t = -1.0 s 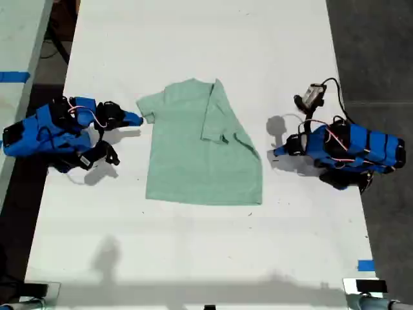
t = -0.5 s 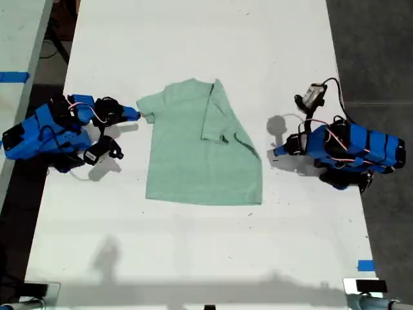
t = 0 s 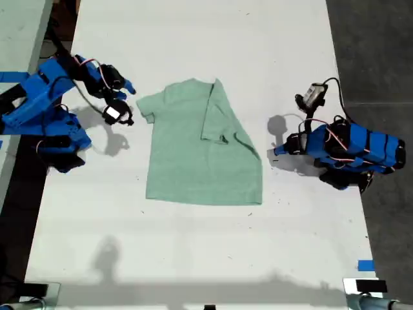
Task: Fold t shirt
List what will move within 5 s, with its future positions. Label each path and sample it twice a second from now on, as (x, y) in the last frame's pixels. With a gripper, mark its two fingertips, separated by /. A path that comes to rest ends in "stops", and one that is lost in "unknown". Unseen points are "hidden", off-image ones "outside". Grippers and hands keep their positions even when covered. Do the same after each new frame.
left gripper: (135, 93)/(125, 98) (150, 98)/(134, 102) (142, 106)/(136, 108) (148, 104)/(144, 106) (164, 97)/(155, 99) (179, 89)/(166, 92) (163, 107)/(155, 109) (146, 124)/(144, 126) (143, 128)/(141, 130) stops

